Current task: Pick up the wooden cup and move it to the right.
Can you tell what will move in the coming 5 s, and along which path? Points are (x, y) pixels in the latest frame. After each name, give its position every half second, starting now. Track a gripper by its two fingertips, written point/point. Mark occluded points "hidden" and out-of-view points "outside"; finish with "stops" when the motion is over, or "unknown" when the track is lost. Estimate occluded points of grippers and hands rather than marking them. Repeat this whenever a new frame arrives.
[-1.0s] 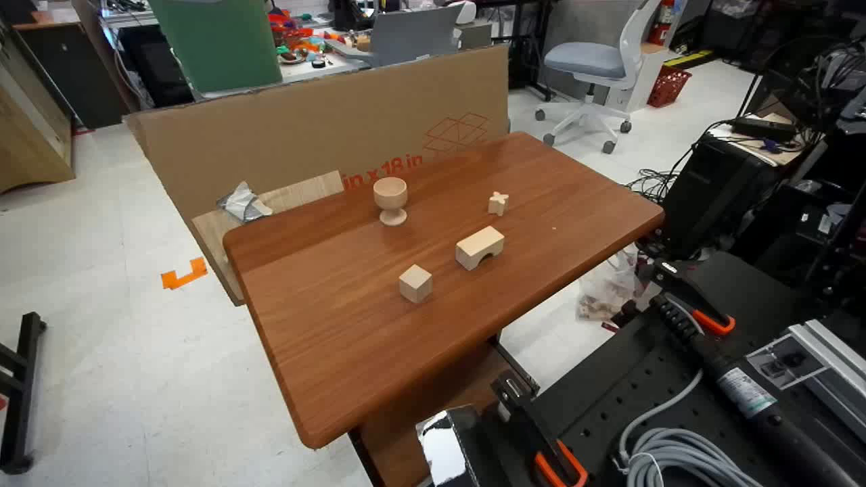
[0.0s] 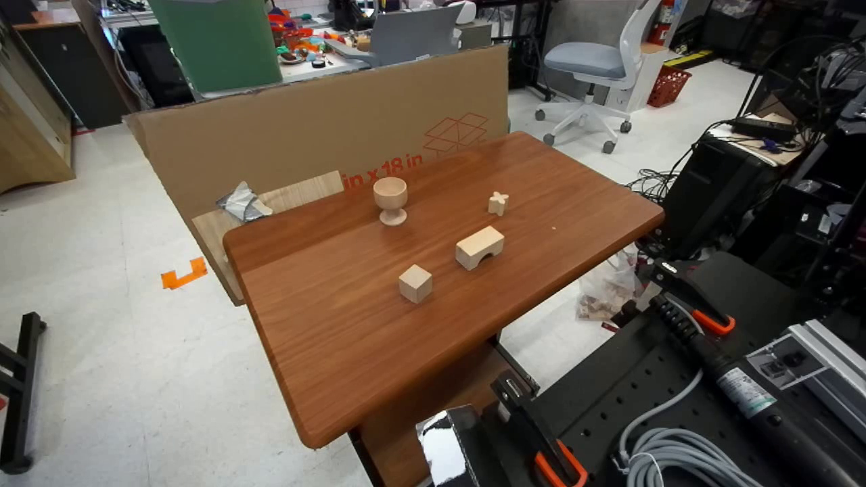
wooden cup: (391, 200) (391, 200) (391, 200) (391, 200) (391, 200) (391, 200) (391, 200) (391, 200) (390, 196) (384, 182) (393, 139)
black two-finger gripper: outside outside outside outside (366, 69)/(460, 58) (355, 128)/(435, 116) (360, 155)/(433, 141) (365, 182)/(432, 167) (368, 199)/(426, 183) (366, 188)/(410, 176) (375, 144)/(417, 137)

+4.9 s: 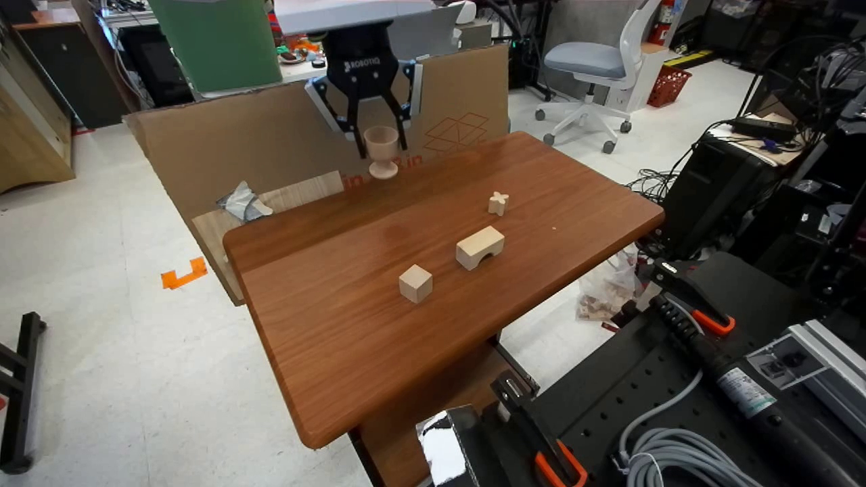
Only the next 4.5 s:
wooden cup: (382, 152) (426, 108) (476, 119) (496, 121) (516, 123) (521, 145) (516, 158) stops
black two-finger gripper: (364, 158)/(405, 149) (405, 109)/(450, 109) (457, 114)/(497, 123) (480, 113)/(509, 125) (502, 112)/(522, 127) (512, 131)/(522, 149) (510, 143)/(516, 162) (505, 145)/(516, 164) (473, 111)/(484, 125) (427, 61)/(438, 68)

